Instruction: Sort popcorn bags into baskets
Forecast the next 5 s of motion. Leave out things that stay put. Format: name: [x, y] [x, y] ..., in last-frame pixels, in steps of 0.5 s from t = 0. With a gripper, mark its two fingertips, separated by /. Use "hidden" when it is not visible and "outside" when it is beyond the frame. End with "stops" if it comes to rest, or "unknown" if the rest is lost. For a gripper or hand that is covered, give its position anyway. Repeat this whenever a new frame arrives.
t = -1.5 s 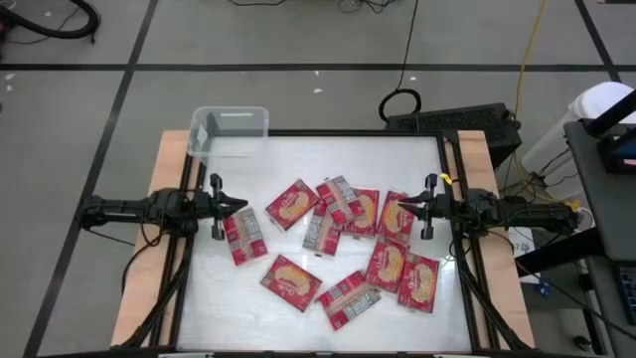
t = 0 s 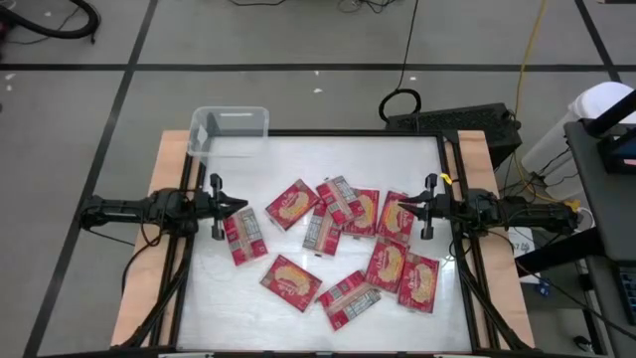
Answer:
robot's left gripper: [248, 203]/[248, 205] [248, 203]/[248, 205] [248, 203]/[248, 205] [248, 202]/[248, 204] [230, 178]/[230, 179] [204, 154]/[205, 156] [215, 151]/[216, 153] [234, 176]/[234, 178] [236, 184]/[237, 186] [238, 200]/[240, 208] [240, 245]/[241, 255]
robot's right gripper: [397, 207]/[397, 205] [397, 207]/[397, 205] [397, 207]/[397, 204] [398, 205]/[398, 203] [398, 205]/[398, 203] [398, 205]/[398, 203] [398, 205]/[398, 202] [398, 201]/[398, 199] [408, 184]/[408, 181] [361, 182]/[362, 180] [349, 203]/[349, 200]

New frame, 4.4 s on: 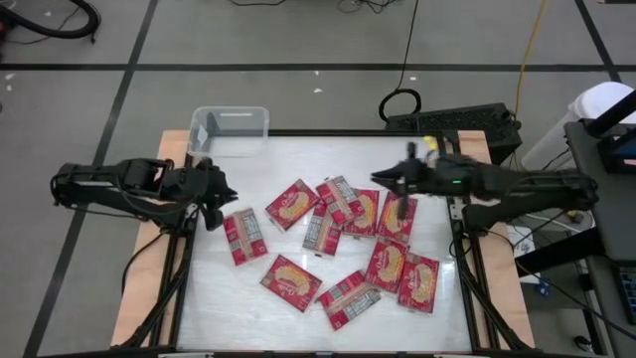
red popcorn bag: [244, 237] [244, 237] [244, 237] [244, 237] [244, 236] [246, 223] [250, 218] [254, 218] [257, 219] [260, 215] [279, 202]
robot's left gripper: [238, 195]/[239, 200] [238, 239]/[239, 249] [243, 260]/[243, 273] [244, 252]/[246, 271] [243, 251]/[244, 259] [243, 240]/[243, 241] [240, 226]/[240, 226] [241, 225]/[241, 225] [243, 226]/[243, 226] [243, 212]/[247, 221] [240, 197]/[247, 206]
robot's right gripper: [370, 179]/[371, 177] [348, 200]/[349, 198] [346, 209]/[347, 206] [346, 219]/[346, 217] [347, 219]/[347, 217] [337, 219]/[337, 217] [295, 226]/[295, 222] [266, 227]/[268, 210] [261, 224]/[261, 219] [264, 219]/[265, 218] [289, 206]/[289, 205]

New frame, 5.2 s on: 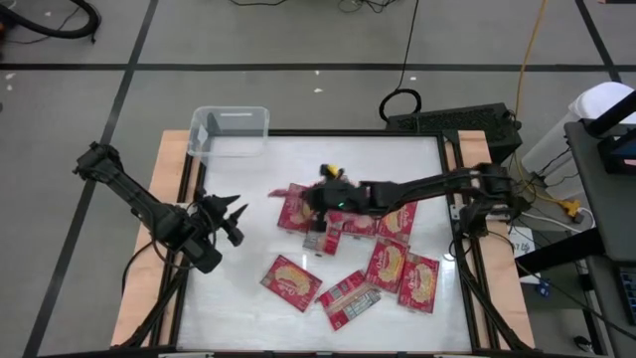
red popcorn bag: [290, 194] [309, 166] [308, 161] [308, 174] [307, 181] [306, 185] [298, 179] [264, 147] [238, 124] [236, 135] [237, 141]
robot's left gripper: [241, 196]/[248, 204] [261, 199]/[267, 208] [281, 175]/[286, 185] [273, 181]/[276, 193] [286, 181]/[290, 201] [287, 188]/[288, 193] [278, 183]/[278, 186] [239, 142]/[240, 145] [217, 133]/[218, 136] [217, 135]/[218, 138] [218, 139]/[219, 142]
robot's right gripper: [300, 193]/[300, 192] [320, 169]/[320, 168] [322, 165]/[323, 164] [322, 178]/[323, 178] [322, 185]/[322, 184] [320, 188]/[320, 187] [317, 187]/[318, 182] [313, 194]/[315, 184] [313, 196]/[314, 186] stops

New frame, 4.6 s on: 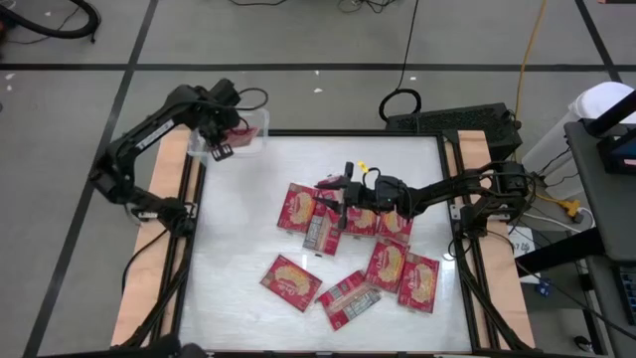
robot's left gripper: [217, 139]/[218, 141] [221, 139]/[222, 142] [220, 140]/[222, 144] [213, 130]/[217, 138] [245, 133]/[246, 134] [273, 182]/[273, 183] [289, 220]/[289, 222] [303, 220]/[303, 226] [307, 213]/[308, 221] [307, 206]/[308, 213] [307, 213]/[308, 221]
robot's right gripper: [313, 197]/[315, 187] [315, 198]/[316, 189] [315, 199]/[316, 189] [315, 199]/[316, 190] [316, 202]/[317, 193] [328, 208]/[330, 200] [343, 224]/[345, 210] [348, 225]/[349, 208] [345, 222]/[346, 206] [340, 209]/[340, 206] [341, 190]/[341, 190]

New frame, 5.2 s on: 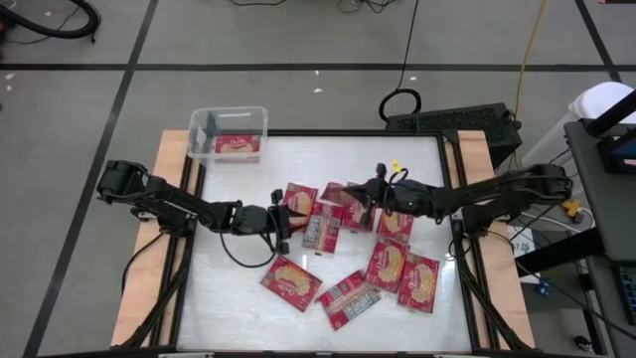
red popcorn bag: [343, 195] [343, 215] [339, 212] [336, 210] [333, 214] [331, 215] [330, 214] [320, 213] [301, 214] [292, 217] [291, 216]
robot's left gripper: [307, 216]/[308, 225] [306, 219]/[308, 233] [308, 219]/[310, 233] [313, 208]/[315, 222] [315, 214]/[315, 220] [316, 210]/[317, 223] [322, 216]/[323, 222] [302, 220]/[302, 221] [270, 221]/[270, 222] [265, 218]/[265, 219] [265, 216]/[265, 218]
robot's right gripper: [344, 190]/[344, 189] [343, 208]/[343, 208] [341, 205]/[341, 205] [342, 202]/[342, 202] [337, 207]/[337, 207] [336, 206]/[336, 206] [335, 207]/[335, 207] [334, 209]/[335, 205] [321, 209]/[324, 198] [302, 217]/[304, 205] [295, 220]/[295, 215]

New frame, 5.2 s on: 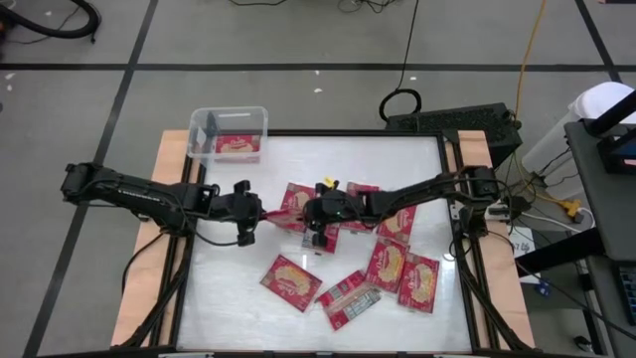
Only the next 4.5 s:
red popcorn bag: [290, 216] [290, 217] [291, 216] [288, 215] [272, 199] [259, 177] [247, 156] [237, 140] stops
robot's left gripper: [266, 211]/[266, 218] [277, 202]/[279, 218] [283, 210]/[284, 223] [284, 214]/[284, 215] [255, 186]/[255, 188] [228, 128]/[228, 130] [223, 129]/[223, 132] [223, 132]/[224, 135] [225, 127]/[228, 133] [254, 155]/[255, 157]
robot's right gripper: [297, 219]/[297, 218] [303, 220]/[303, 219] [301, 220]/[302, 219] [301, 220]/[301, 218] [314, 217]/[315, 210] [332, 222]/[332, 215] [332, 227]/[332, 220] [332, 227]/[332, 220] [332, 230]/[332, 222] [332, 223]/[334, 216]

